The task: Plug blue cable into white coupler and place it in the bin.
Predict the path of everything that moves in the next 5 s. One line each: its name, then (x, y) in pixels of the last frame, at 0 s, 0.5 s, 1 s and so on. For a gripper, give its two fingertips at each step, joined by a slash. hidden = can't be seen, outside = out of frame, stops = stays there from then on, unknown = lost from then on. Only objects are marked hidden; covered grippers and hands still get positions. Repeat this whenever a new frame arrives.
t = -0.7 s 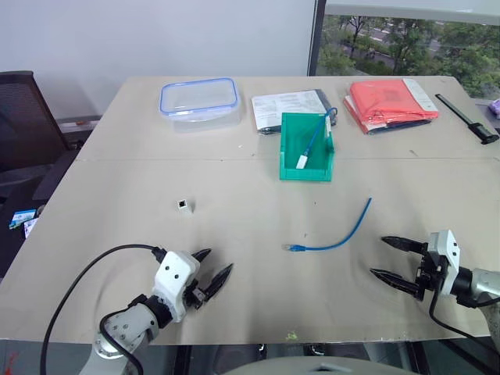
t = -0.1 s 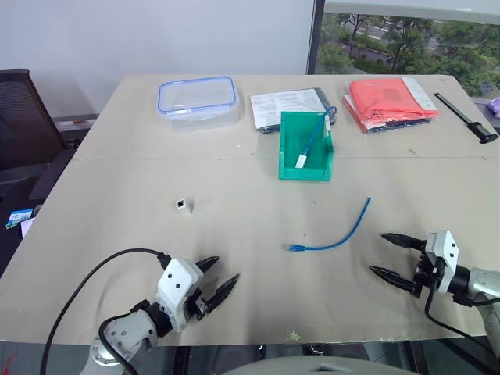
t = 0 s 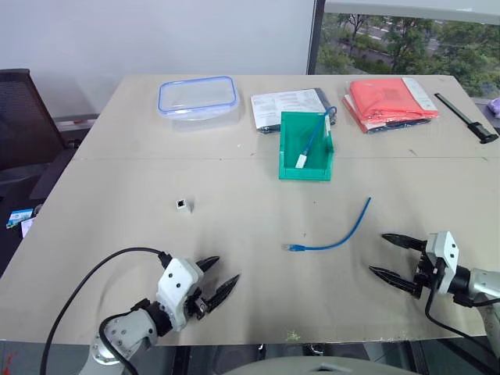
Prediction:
blue network cable: (341, 238) (341, 238) (343, 241) (345, 229) (350, 205) (356, 206) (360, 196) (356, 187) (351, 182) (351, 173) (349, 162)
white coupler: (184, 207) (184, 207) (184, 207) (184, 207) (184, 207) (184, 207) (184, 207) (184, 207) (184, 207) (200, 202) (253, 196)
left gripper: (220, 257)/(241, 274) (267, 237)/(280, 265) (297, 237)/(303, 260) (310, 241)/(311, 245) (326, 221)/(327, 224) (331, 224)/(332, 227) (280, 212)/(299, 225) (211, 209)/(245, 219) (169, 212)/(203, 209) (196, 197)/(211, 196) (253, 193)/(261, 195)
right gripper: (380, 235)/(368, 267) (372, 230)/(363, 268) (367, 228)/(359, 268) (357, 233)/(352, 265) (337, 228)/(336, 245) (332, 215)/(330, 222) (333, 204)/(331, 207) (329, 196)/(327, 199) (322, 191)/(320, 196) (318, 185)/(315, 190) (312, 182)/(308, 187)

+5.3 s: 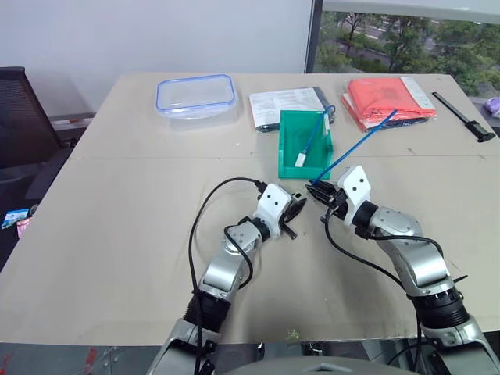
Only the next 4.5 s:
blue network cable: (349, 152) (352, 155) (341, 161) (339, 160) (329, 158) (323, 158) (325, 143) (327, 101) (313, 125) (313, 125)
white coupler: (298, 198) (304, 209) (299, 205) (301, 205) (301, 206) (301, 206) (302, 191) (302, 155) (311, 158) (311, 158)
left gripper: (300, 195)/(306, 199) (307, 205)/(312, 212) (303, 202)/(308, 209) (305, 201)/(310, 208) (304, 202)/(309, 208) (301, 201)/(310, 211) (286, 188)/(305, 205) (260, 163)/(287, 181) (260, 152)/(290, 167) (229, 213)/(257, 227)
right gripper: (309, 180)/(305, 186) (310, 183)/(306, 188) (301, 191)/(298, 197) (302, 189)/(299, 195) (300, 192)/(296, 197) (299, 192)/(295, 198) (300, 175)/(297, 179) (302, 133)/(300, 137) (324, 102)/(303, 115) (365, 175)/(345, 194)

